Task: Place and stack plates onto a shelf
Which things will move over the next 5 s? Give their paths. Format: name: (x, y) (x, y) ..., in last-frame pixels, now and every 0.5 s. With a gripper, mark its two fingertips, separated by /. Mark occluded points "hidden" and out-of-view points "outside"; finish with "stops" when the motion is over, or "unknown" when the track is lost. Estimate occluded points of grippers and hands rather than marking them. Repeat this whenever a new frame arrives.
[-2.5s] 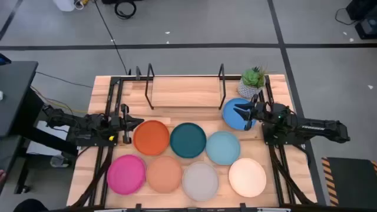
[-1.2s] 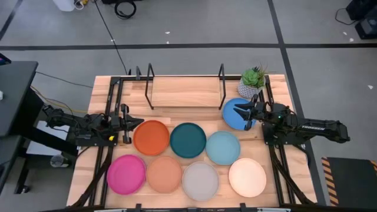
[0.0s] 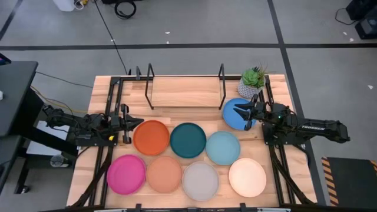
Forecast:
blue plate: (239, 114) (239, 114) (239, 114) (239, 114) (239, 114) (239, 114) (240, 112) (238, 116) (230, 113) (218, 103) (206, 93)
robot's left gripper: (144, 120)/(144, 120) (142, 118)/(142, 118) (139, 116)/(139, 116) (139, 124)/(139, 124) (144, 127)/(144, 127) (149, 129)/(149, 129) stops
robot's right gripper: (233, 108)/(234, 105) (234, 106)/(235, 102) (236, 105)/(237, 101) (227, 111)/(227, 109) (224, 122)/(225, 120) (236, 133)/(237, 127) (242, 128)/(243, 125) (242, 129)/(242, 129) (224, 141)/(224, 140) (204, 117)/(204, 117) (207, 106)/(207, 106)

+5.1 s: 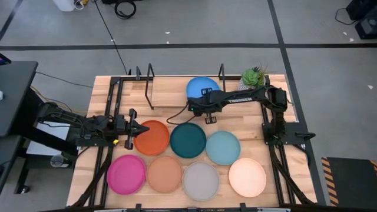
dark teal plate: (188, 140) (188, 140) (188, 140) (188, 140) (188, 140) (188, 139) (187, 139) (184, 140) (189, 121) (196, 98) (196, 88)
robot's right gripper: (208, 107)/(208, 106) (210, 110)/(210, 107) (202, 142)/(199, 136) (201, 157)/(198, 150) (201, 156)/(198, 150) (200, 152)/(199, 151) (199, 154)/(199, 154) (195, 156)/(195, 156) (196, 139)/(196, 139) (200, 117)/(200, 116) (198, 105)/(198, 105)

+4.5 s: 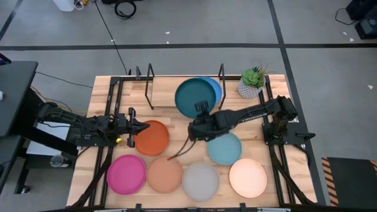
dark teal plate: (196, 98) (196, 88) (196, 85) (200, 87) (203, 89) stops
robot's right gripper: (200, 117)/(200, 116) (198, 105)/(198, 105) (197, 101)/(197, 101) (201, 104)/(201, 103) (204, 105)/(204, 104) (204, 106)/(204, 105) stops

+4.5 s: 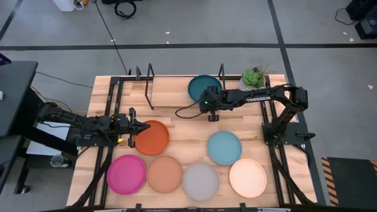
robot's left gripper: (151, 126)/(151, 126) (151, 126)/(151, 126) (151, 126)/(151, 126) (148, 123)/(148, 123) (148, 118)/(148, 118) (167, 125)/(167, 125) (176, 139)/(176, 140) (182, 151)/(182, 154) (176, 156)/(176, 159) (174, 158)/(173, 161) (173, 160)/(173, 160)
robot's right gripper: (207, 105)/(207, 103) (206, 107)/(206, 104) (203, 123)/(202, 119) (199, 127)/(199, 123) (204, 125)/(204, 120) (209, 123)/(209, 119) (214, 124)/(214, 120) stops

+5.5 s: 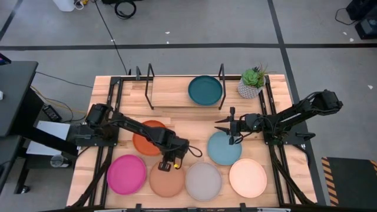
salmon plate: (167, 178) (168, 163) (170, 147) (171, 132) (171, 119) (170, 107) (174, 92) (173, 90) (172, 89) (170, 91) (167, 91)
robot's left gripper: (173, 160)/(173, 161) (175, 148)/(175, 149) (176, 129)/(176, 129) (173, 115)/(173, 115) (172, 103)/(172, 103) (170, 92)/(170, 92) (169, 77)/(169, 77) (166, 75)/(166, 75) stops

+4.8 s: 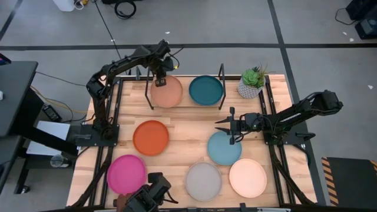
robot's left gripper: (165, 76)/(165, 76) (168, 75)/(168, 76) (169, 74)/(169, 75) (169, 73)/(169, 74) (170, 72)/(170, 76) (178, 97)/(178, 101) (188, 124)/(188, 128) (195, 138)/(197, 143) (200, 154)/(202, 158) (199, 161)/(201, 164) (197, 163)/(197, 165)
robot's right gripper: (215, 127)/(215, 123) (215, 127)/(215, 123) (215, 127)/(215, 123) (215, 128)/(215, 124) (215, 128)/(215, 124) (215, 127)/(215, 123) (215, 127)/(215, 123) (218, 117)/(219, 114) (218, 115)/(219, 112) (217, 120)/(218, 116) (217, 121)/(218, 117)

